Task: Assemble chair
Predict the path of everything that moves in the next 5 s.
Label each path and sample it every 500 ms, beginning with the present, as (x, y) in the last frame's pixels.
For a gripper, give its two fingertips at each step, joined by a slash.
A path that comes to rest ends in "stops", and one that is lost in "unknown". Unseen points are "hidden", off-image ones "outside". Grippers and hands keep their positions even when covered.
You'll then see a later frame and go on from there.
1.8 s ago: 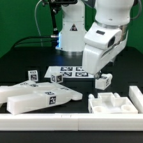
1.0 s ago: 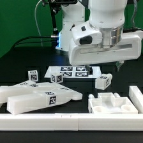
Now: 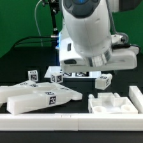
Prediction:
white chair leg: (104, 81) (104, 81) (104, 81) (104, 80) (104, 75) (105, 62) (105, 58) (103, 59) (117, 61) (125, 66) (131, 73)
gripper: (90, 74)/(111, 73) (92, 77)/(112, 78) (91, 80)/(110, 81) (96, 82)/(108, 83) (97, 76)/(105, 76) (99, 64)/(108, 63) (97, 54)/(107, 52) (96, 56)/(108, 54) (113, 55)/(127, 53) (121, 61)/(134, 60) (124, 65)/(136, 64)

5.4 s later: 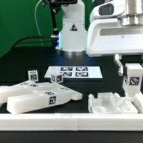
white chair leg: (133, 81) (132, 87) (132, 93) (133, 95) (132, 96) (132, 96) (131, 96) (133, 96) (136, 96) (137, 97) (137, 97)
white chair seat: (112, 106) (112, 106) (113, 106) (114, 106) (114, 106) (114, 106) (114, 106) (118, 106) (121, 106) stops
gripper: (127, 75)/(139, 74) (126, 82)/(139, 81) (125, 86)/(138, 85) (127, 89)/(139, 88) (119, 90)/outside (117, 88)/outside (122, 86)/(139, 86) (126, 86)/(139, 89) (129, 86)/(137, 89) (127, 84)/outside (123, 88)/outside

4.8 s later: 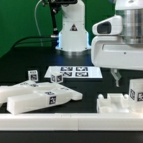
gripper: (124, 86)/outside (129, 89)/outside (129, 89)/(142, 91) (128, 88)/(136, 92) (125, 85)/outside (127, 87)/outside (133, 87)/outside (138, 86)/outside (136, 86)/outside (127, 87)/outside (125, 89)/outside

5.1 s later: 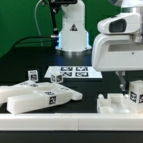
gripper: (127, 89)/outside (132, 87)/outside (132, 87)/(140, 91) (124, 85)/outside (121, 87)/outside (126, 88)/outside (133, 87)/outside (136, 87)/(142, 91) (129, 85)/outside (126, 87)/outside (130, 88)/outside

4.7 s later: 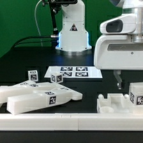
white chair leg: (138, 99) (139, 99) (137, 99) (136, 99) (135, 99) (132, 99) (130, 99) stops
white chair seat: (121, 106) (121, 105) (121, 105) (120, 105) (118, 104) (116, 104) (115, 104) stops
gripper: (125, 88)/outside (133, 88)/outside (133, 87)/outside (137, 87)/outside (138, 87)/(138, 91) (138, 82)/(139, 91) (134, 66)/(139, 74) (128, 67)/(134, 75) (111, 64)/(115, 71) (100, 66)/(106, 73) (85, 66)/(93, 73)

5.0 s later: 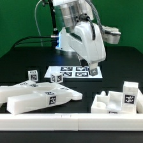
white chair leg: (23, 87) (23, 87) (23, 87) (23, 87) (23, 87) (23, 87) (23, 87) (22, 87) (20, 87) (17, 87) (20, 82)
gripper: (85, 66)/(93, 73) (68, 68)/(77, 75) (63, 70)/(72, 76) (40, 71)/(50, 76) (39, 71)/(50, 76) (25, 74)/(41, 76) (23, 77)/(39, 79) (21, 80)/(37, 84) (14, 82)/(29, 85) (18, 83)/(26, 85) (27, 77)/(33, 79)

